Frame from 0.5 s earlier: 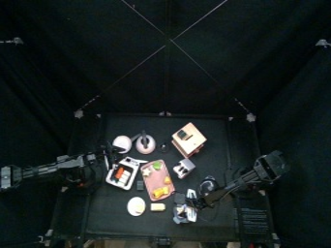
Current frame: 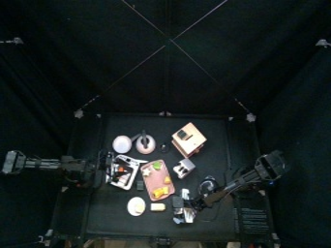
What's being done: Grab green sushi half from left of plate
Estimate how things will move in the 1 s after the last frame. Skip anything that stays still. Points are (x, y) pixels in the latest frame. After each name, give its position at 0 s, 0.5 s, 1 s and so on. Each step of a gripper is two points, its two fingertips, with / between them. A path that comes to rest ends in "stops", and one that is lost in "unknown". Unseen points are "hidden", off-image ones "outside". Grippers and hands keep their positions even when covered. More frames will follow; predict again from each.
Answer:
robot's left gripper: (130, 165)/(129, 176) (138, 179)/(134, 192) (142, 181)/(139, 193)
robot's right gripper: (173, 216)/(172, 202) (169, 207)/(168, 194) (175, 203)/(172, 190)

